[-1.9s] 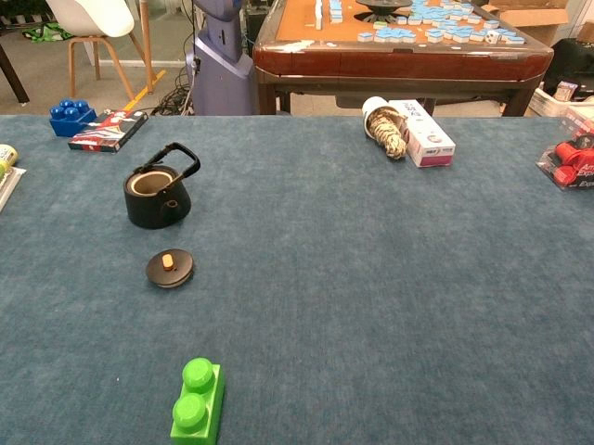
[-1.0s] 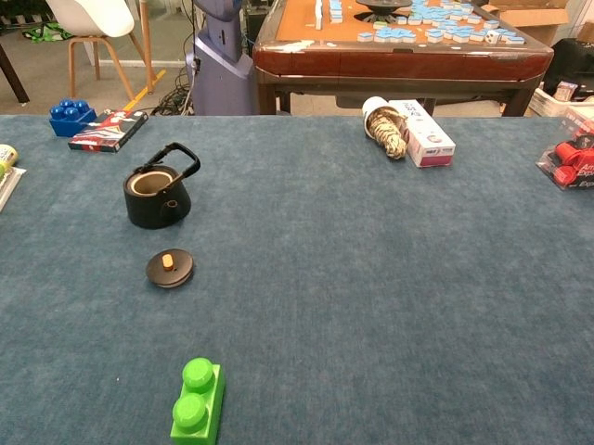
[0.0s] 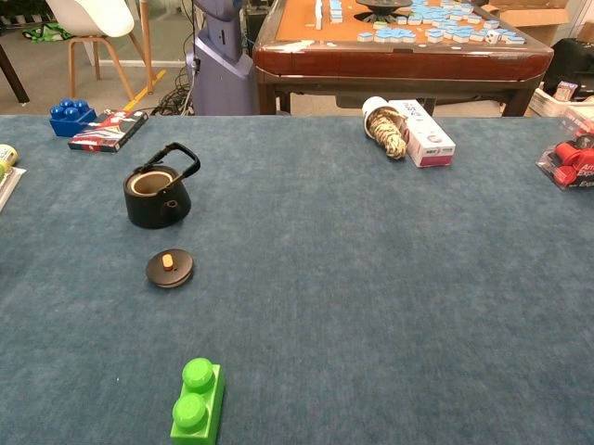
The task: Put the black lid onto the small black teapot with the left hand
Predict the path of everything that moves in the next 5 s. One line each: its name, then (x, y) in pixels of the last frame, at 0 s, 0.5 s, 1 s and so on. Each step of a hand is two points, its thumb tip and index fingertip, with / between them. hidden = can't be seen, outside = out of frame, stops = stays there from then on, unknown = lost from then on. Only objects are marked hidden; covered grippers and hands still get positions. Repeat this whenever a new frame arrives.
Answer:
left robot hand: outside (1, 288)/(41, 226) (36, 286)/(75, 230) (73, 287)/(108, 233) (107, 296)/(140, 244) (129, 292)/(162, 244) (141, 294)/(172, 247) (158, 288)/(189, 244) (155, 289)/(184, 249) (153, 291)/(181, 252) (142, 287)/(172, 247)

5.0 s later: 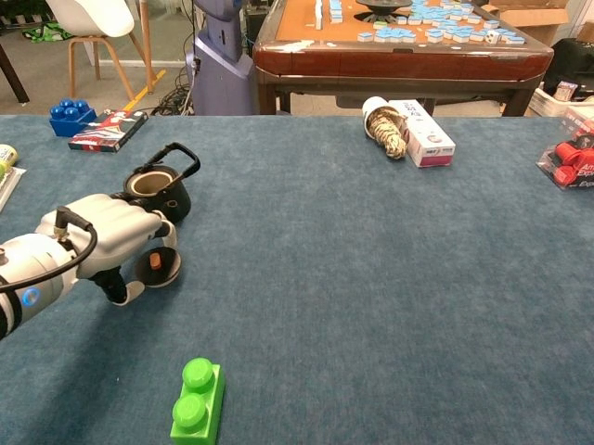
black teapot lid: (158, 267) (120, 249) (122, 235) (129, 207) (140, 188) (151, 174) (157, 164) (159, 159) (160, 157) (156, 157) (148, 160)
left robot hand: (141, 286)/(171, 247) (103, 270)/(134, 228) (106, 256)/(137, 215) (112, 225)/(144, 187) (123, 204)/(156, 169) (134, 189)/(167, 157) (141, 177)/(173, 148) (142, 169)/(174, 143) (143, 166)/(175, 142) (140, 166)/(172, 142) (132, 170)/(164, 146)

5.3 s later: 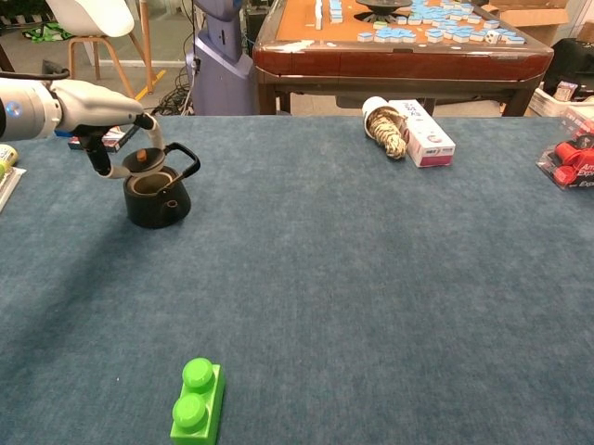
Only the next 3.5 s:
black teapot lid: (144, 162) (143, 165) (143, 168) (150, 182) stops
left robot hand: (128, 172)/(160, 148) (128, 175)/(158, 150) (128, 178)/(157, 151) (133, 182)/(166, 150) (119, 180)/(155, 144) (58, 162)/(102, 117) outside outside

